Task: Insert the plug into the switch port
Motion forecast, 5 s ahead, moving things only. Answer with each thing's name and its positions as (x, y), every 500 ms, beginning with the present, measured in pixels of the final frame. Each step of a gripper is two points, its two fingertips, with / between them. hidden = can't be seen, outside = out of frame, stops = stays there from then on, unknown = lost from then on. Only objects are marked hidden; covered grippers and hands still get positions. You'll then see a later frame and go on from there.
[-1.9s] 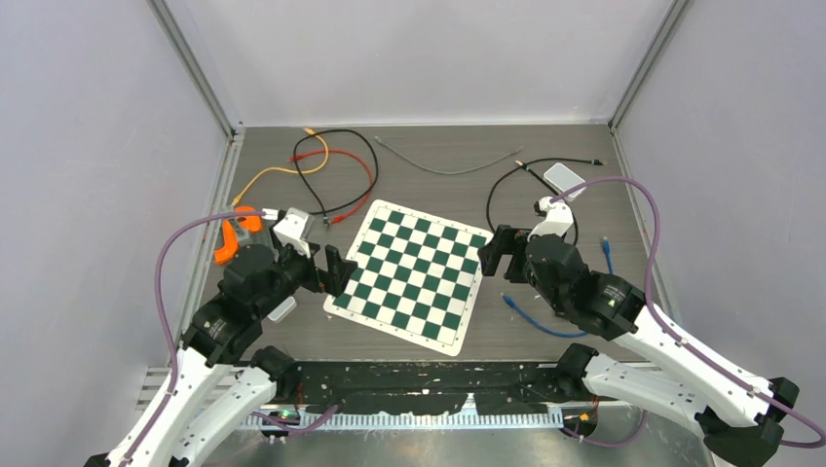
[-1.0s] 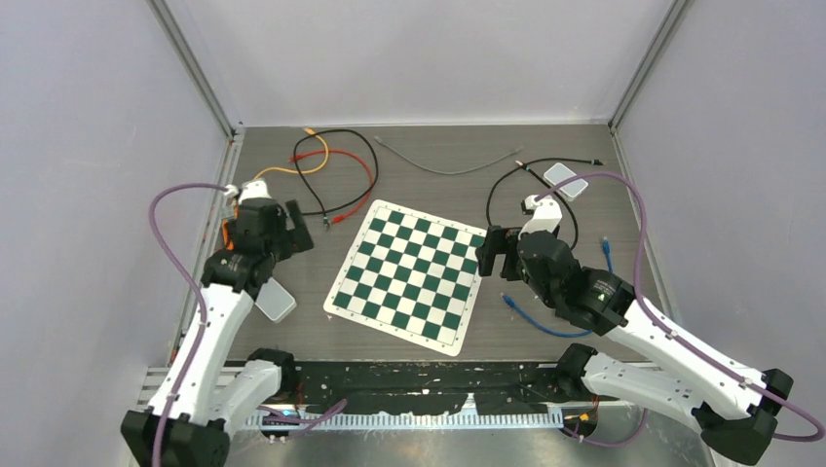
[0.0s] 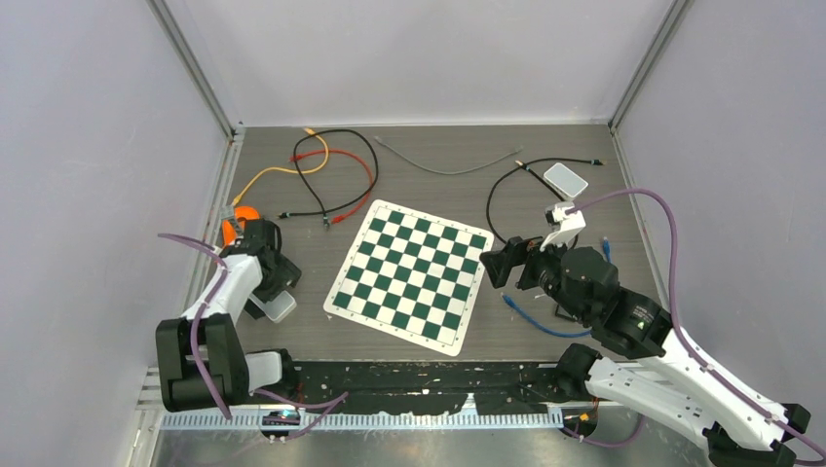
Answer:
white network switch: (272, 299) (277, 297) (297, 280) (306, 261) (307, 262) (307, 270) (307, 270) (307, 270) (307, 270) (307, 270) hidden
blue ethernet cable: (574, 307) (574, 307) (574, 307) (574, 307) (574, 307) (574, 307) (574, 307) (574, 307) (574, 308) (562, 306) (544, 306)
robot's left gripper: (262, 313)/(290, 286) (270, 314)/(292, 289) (283, 299)/(307, 283) (292, 249)/(319, 252) (292, 271)/(317, 281) (286, 253)/(320, 269) (291, 244)/(330, 245) (314, 263)/(349, 269) (313, 262)/(349, 270) (327, 263)/(358, 273) (385, 261)/(402, 276)
robot's right gripper: (481, 255)/(515, 247) (482, 254)/(517, 247) (481, 255)/(516, 247) (479, 259)/(512, 250) (482, 258)/(516, 249) (482, 261)/(518, 251) (493, 287)/(511, 283) (505, 305)/(518, 304) (501, 309)/(515, 307) (494, 292)/(494, 292) (470, 278)/(470, 278)

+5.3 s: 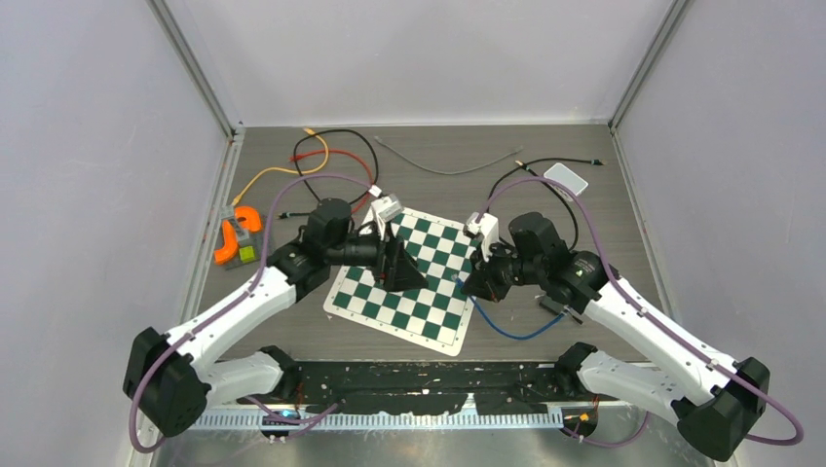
blue ethernet cable: (537, 308) (532, 310) (531, 310) (531, 309) (532, 304) (535, 300) (557, 272) (620, 203) (594, 155) (482, 143) hidden
black power adapter: (556, 306) (553, 304) (551, 303) (551, 303) (550, 302) hidden hidden (542, 285) stops
robot's left gripper: (417, 265)/(428, 282) (451, 268)/(454, 281) (458, 274)/(458, 282) (459, 276)/(459, 277) (461, 258)/(462, 258) (458, 254)/(458, 254) (438, 243)/(458, 244) (373, 228)/(404, 234) (294, 240)/(330, 224) (262, 272)/(288, 244) (268, 287)/(287, 259)
robot's right gripper: (464, 288)/(464, 287) (461, 294)/(461, 294) (461, 292)/(462, 292) (463, 287)/(472, 275) (464, 271)/(477, 254) (464, 266)/(468, 261) (498, 235)/(499, 234) (633, 144)/(636, 144) (572, 86)/(574, 85) (448, 93)/(449, 91) (407, 145)/(407, 143)

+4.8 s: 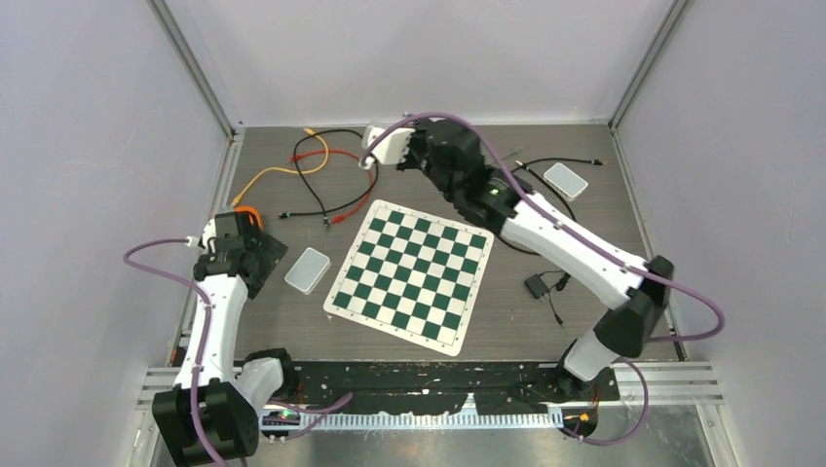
blue ethernet cable: hidden hidden (436, 230) (430, 234) (425, 238) (420, 243) (416, 247) stops
robot's left gripper: (261, 283)/(281, 254) (270, 288)/(286, 264) (286, 286)/(299, 267) (305, 290)/(313, 275) (279, 246)/(288, 236) (283, 253)/(291, 246) (286, 256)/(295, 251) (286, 252)/(298, 246) (289, 260)/(300, 255) (298, 266)/(311, 259) (298, 268)/(313, 260)
robot's right gripper: (422, 120)/(423, 118) (390, 176)/(390, 175) (372, 235)/(373, 234) (369, 244)/(369, 243) (364, 251)/(365, 250) (361, 263)/(361, 262) (361, 266)/(361, 264) (364, 265)/(365, 264) (363, 265)/(364, 263) (363, 263)/(363, 262) (356, 265)/(357, 264)

